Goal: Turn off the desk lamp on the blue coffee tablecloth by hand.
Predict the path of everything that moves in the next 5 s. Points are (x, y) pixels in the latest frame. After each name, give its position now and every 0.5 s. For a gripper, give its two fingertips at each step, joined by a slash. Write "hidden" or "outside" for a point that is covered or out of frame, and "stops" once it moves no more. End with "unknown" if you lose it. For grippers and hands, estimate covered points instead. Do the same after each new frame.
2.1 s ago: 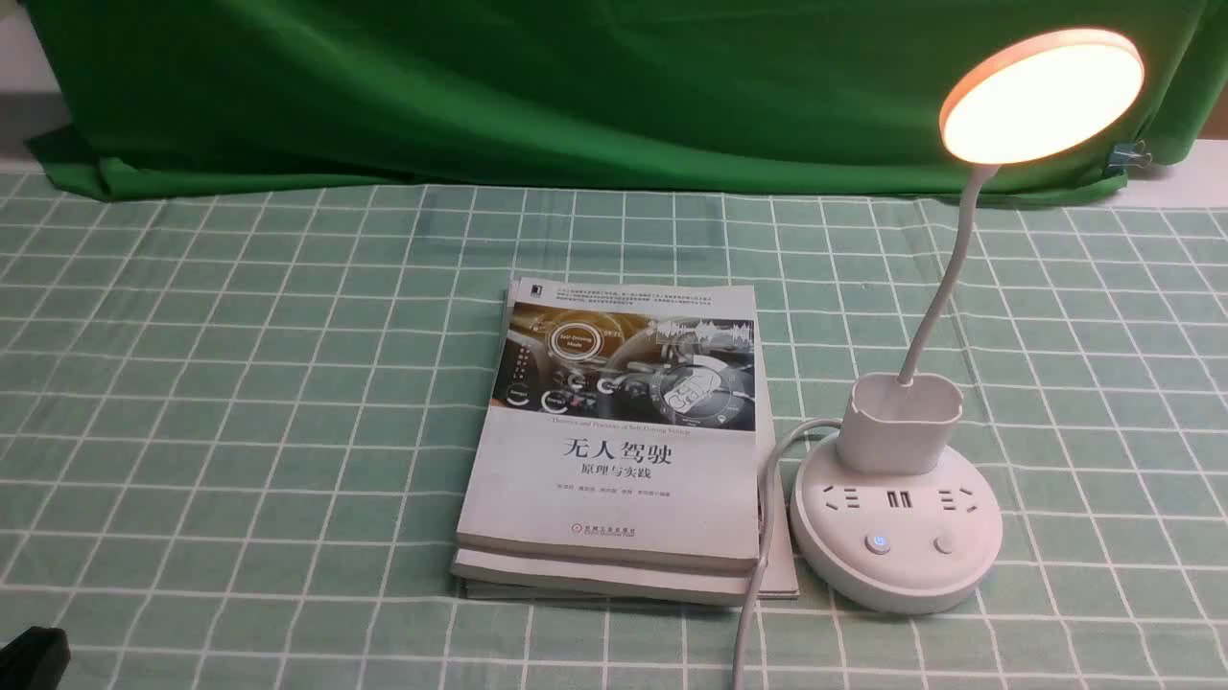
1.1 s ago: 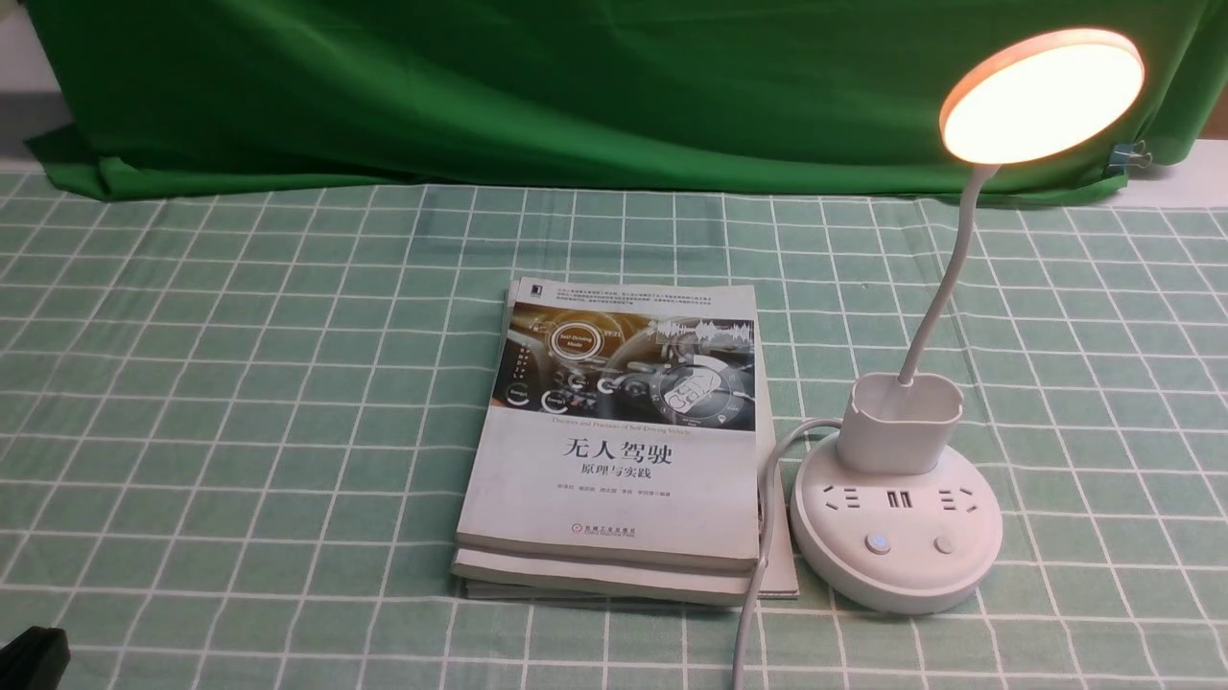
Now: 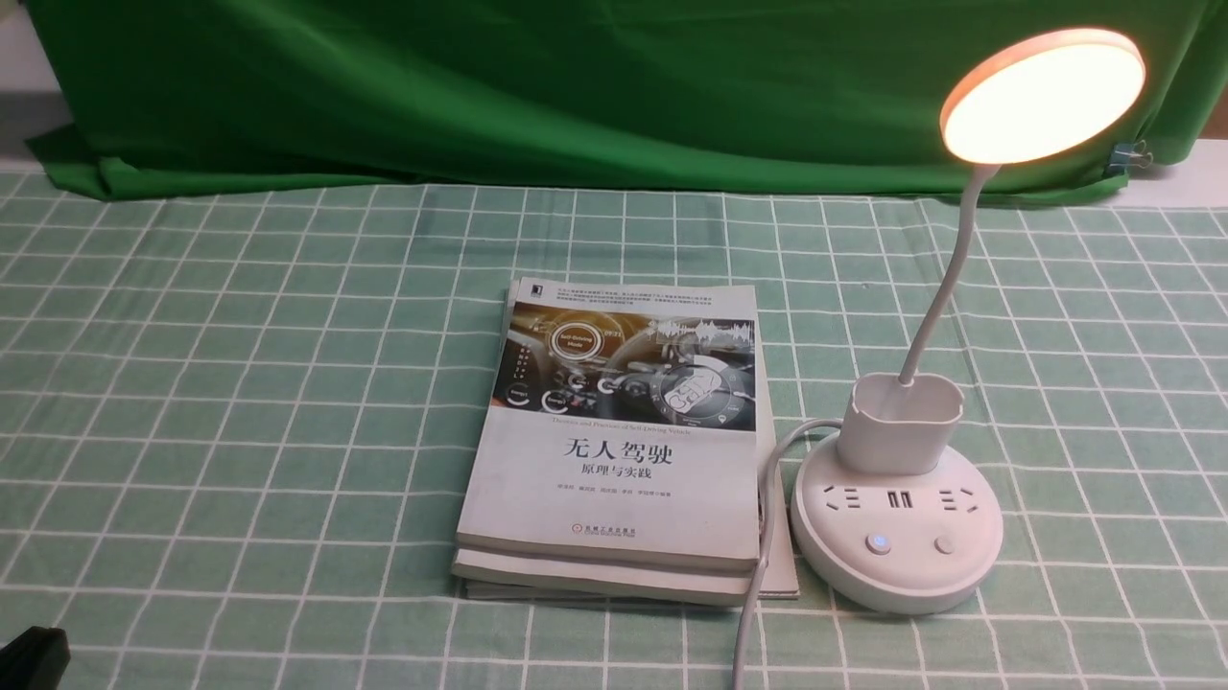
robot's right gripper: outside (1108, 594)/(1113, 593) (986, 595)/(990, 594) (949, 539)/(953, 538) (949, 540)/(953, 539) (943, 549)/(948, 548) (939, 538)/(944, 537) (940, 534)/(944, 533) (949, 510)/(954, 509) (947, 504)/(952, 503) (936, 542)/(940, 541)

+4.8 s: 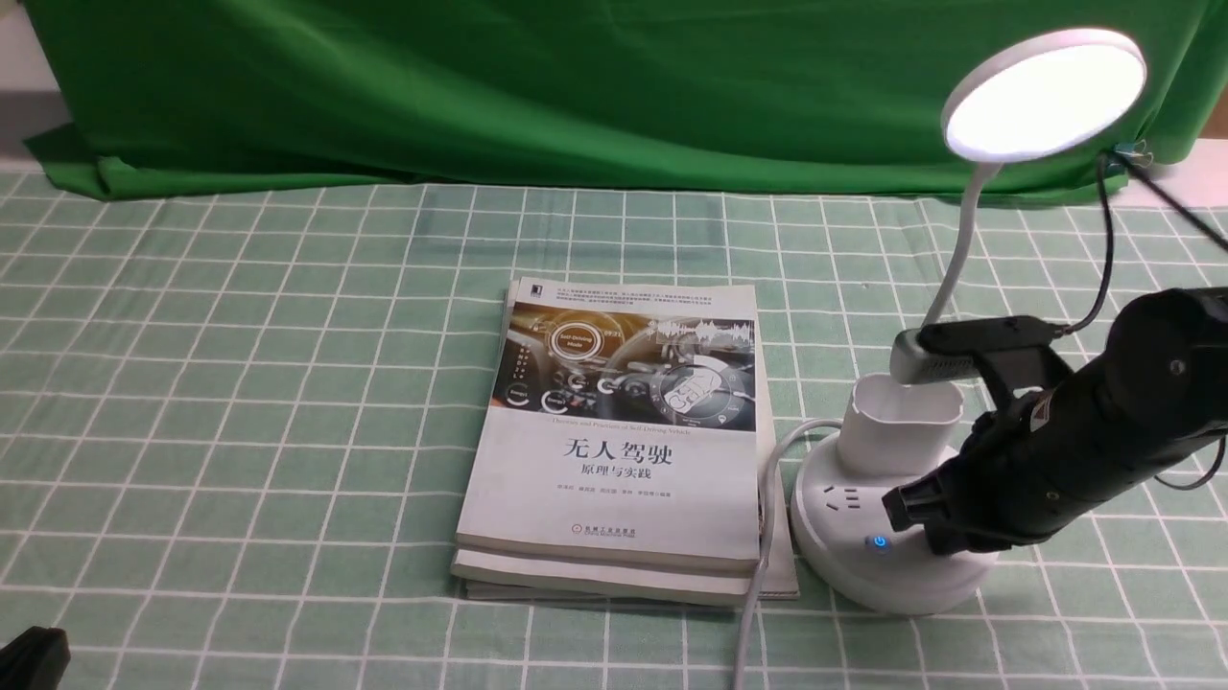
robot's right gripper: (938, 539)/(942, 538) (941, 517)/(945, 516) (942, 510)/(947, 510) (930, 524)/(935, 523) (983, 500)/(988, 499) (1090, 590)/(1097, 589) (1136, 525)/(1143, 523) outside outside outside outside

